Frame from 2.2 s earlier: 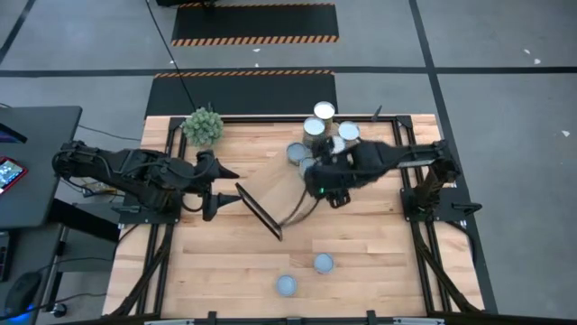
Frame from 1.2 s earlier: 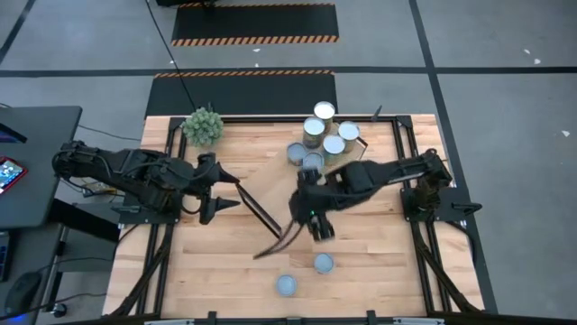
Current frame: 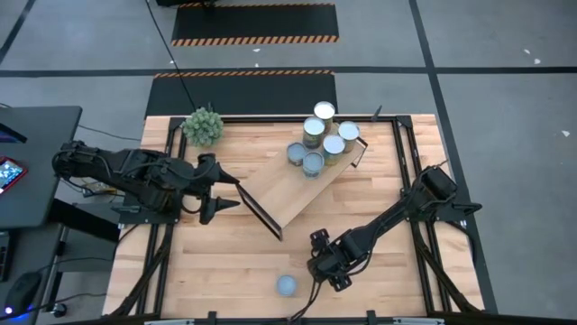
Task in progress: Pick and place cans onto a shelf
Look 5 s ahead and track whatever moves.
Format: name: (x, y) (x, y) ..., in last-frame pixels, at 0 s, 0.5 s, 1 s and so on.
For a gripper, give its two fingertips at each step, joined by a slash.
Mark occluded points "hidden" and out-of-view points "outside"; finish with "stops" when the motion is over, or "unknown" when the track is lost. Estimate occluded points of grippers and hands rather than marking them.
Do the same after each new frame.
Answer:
short can with teal label: (286, 285) (286, 285) (286, 285) (286, 285) (286, 285) (286, 285) (286, 285) (287, 284) (291, 278) (297, 266) (298, 255)
robot's left gripper: (240, 183)/(240, 203) (239, 185)/(240, 205) (230, 230)/(225, 250) (225, 255)/(220, 276) (226, 254)/(221, 276) (252, 272)/(245, 295) (277, 267)/(273, 288) (288, 274)/(280, 294) (287, 272)/(280, 291) (296, 268)/(294, 287) (289, 261)/(289, 277)
robot's right gripper: (326, 274)/(316, 252) (326, 261)/(319, 243) (306, 213)/(304, 193) (301, 199)/(297, 179) (301, 196)/(297, 171) (307, 214)/(309, 186) (332, 254)/(336, 225) (335, 259)/(341, 231) (335, 259)/(341, 231) (335, 258)/(341, 231) (317, 266)/(325, 244)

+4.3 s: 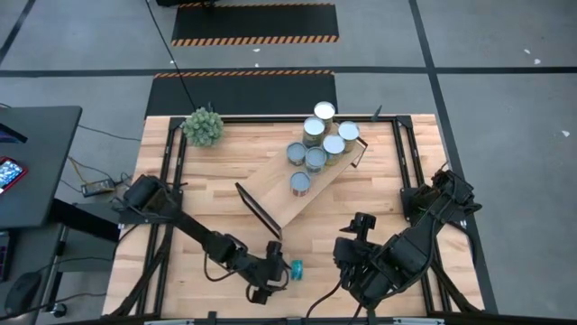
short can with teal label: (297, 270) (298, 260) (298, 249) (298, 244) hidden hidden hidden hidden hidden hidden hidden
robot's left gripper: (289, 271)/(284, 290) (300, 257)/(300, 276) (278, 270)/(278, 284) (259, 261)/(257, 271) (243, 248)/(241, 258) (237, 243)/(235, 253) (237, 244)/(235, 254) (239, 241)/(238, 251) stops
robot's right gripper: (335, 258)/(341, 231) (325, 260)/(333, 236) (304, 267)/(312, 248) (288, 249)/(302, 235) (288, 241)/(304, 232) (291, 241)/(307, 232) (307, 243)/(310, 224) (343, 236)/(337, 216) (344, 227)/(338, 210) (346, 228)/(344, 221) (358, 227)/(357, 218)

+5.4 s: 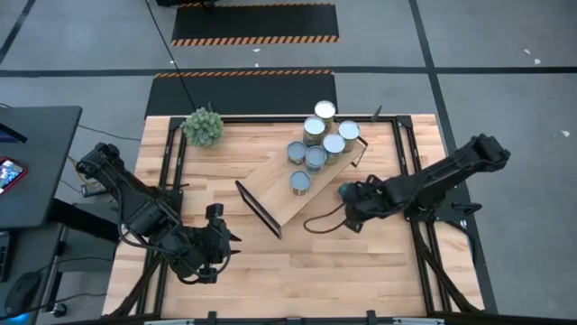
short can with teal label: (347, 191) (349, 192) (350, 192) hidden hidden (313, 228) (308, 227) (301, 217) (299, 214) (298, 213) (291, 204)
robot's left gripper: (241, 241)/(240, 251) (239, 242)/(238, 252) (237, 245)/(236, 255) (236, 247)/(235, 257) (236, 248)/(234, 258) (252, 234)/(252, 246) (279, 213)/(278, 238) (290, 200)/(290, 226) (294, 202)/(294, 226) (294, 207)/(294, 219) (287, 199)/(288, 211)
robot's right gripper: (348, 211)/(355, 196) (346, 205)/(357, 191) (342, 198)/(360, 188) (341, 201)/(354, 193) (346, 211)/(352, 206) (316, 233)/(319, 225) (302, 234)/(303, 221) (297, 221)/(299, 209) (294, 222)/(296, 210) (292, 222)/(294, 207) (299, 211)/(304, 187)

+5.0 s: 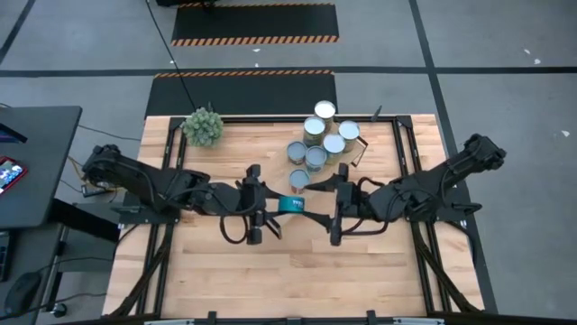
short can with teal label: (291, 204) (273, 176) (272, 165) (277, 167) (283, 169) stops
robot's left gripper: (287, 199)/(288, 211) (267, 171)/(268, 182) (268, 157)/(267, 166) (270, 160)/(266, 175) (274, 157)/(272, 174) (276, 161)/(276, 175) (270, 167)/(271, 174) (271, 180)/(271, 180) (256, 181)/(256, 181) (232, 174)/(232, 174) (219, 167)/(219, 167)
robot's right gripper: (299, 211)/(304, 187) (319, 206)/(323, 185) (315, 197)/(322, 177) (313, 192)/(321, 172) (313, 192)/(320, 172) (311, 193)/(318, 174) (326, 189)/(332, 175) (336, 192)/(337, 187) (351, 180)/(351, 180) (362, 165)/(362, 165) (363, 164)/(363, 164)

